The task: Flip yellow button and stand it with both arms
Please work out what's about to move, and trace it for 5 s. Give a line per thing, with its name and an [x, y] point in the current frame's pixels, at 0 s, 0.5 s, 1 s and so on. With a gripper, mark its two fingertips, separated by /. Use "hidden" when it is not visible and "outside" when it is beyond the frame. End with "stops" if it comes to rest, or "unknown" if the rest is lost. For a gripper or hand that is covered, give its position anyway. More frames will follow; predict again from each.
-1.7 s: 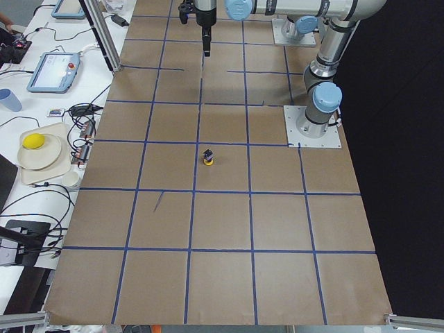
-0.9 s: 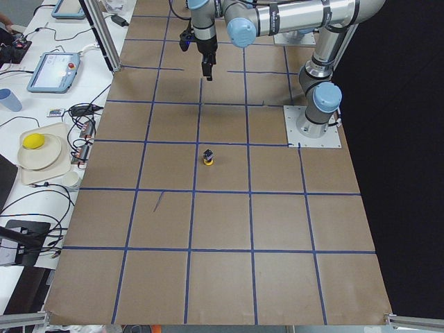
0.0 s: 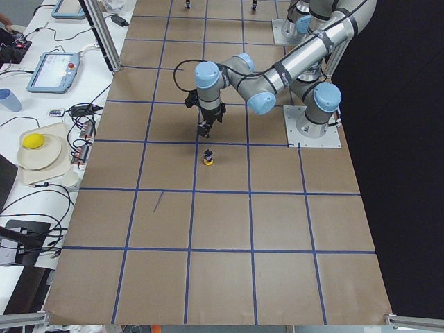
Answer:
robot's left gripper: [208, 138]/[220, 124] [199, 157]/[212, 145] [202, 160]/[215, 148] [207, 161]/[214, 154] [205, 146]/[211, 140] [209, 94]/[213, 87] [215, 49]/[217, 40] [210, 12]/[210, 2] outside outside outside

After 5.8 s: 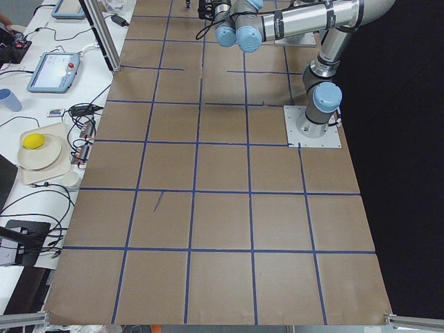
robot's left gripper: outside outside outside outside [222, 8]/outside [223, 38]/[223, 17] [220, 62]/[222, 42] [209, 67]/[211, 50] [211, 62]/[213, 49] [212, 57]/[211, 44] [210, 57]/[209, 44]

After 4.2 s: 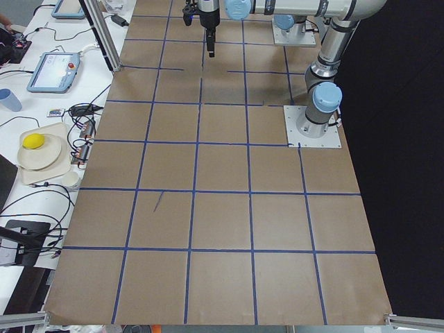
robot's right gripper: outside outside outside [221, 4]/[215, 3] [221, 4]/[216, 4] [222, 5]/[216, 4] outside outside outside outside outside

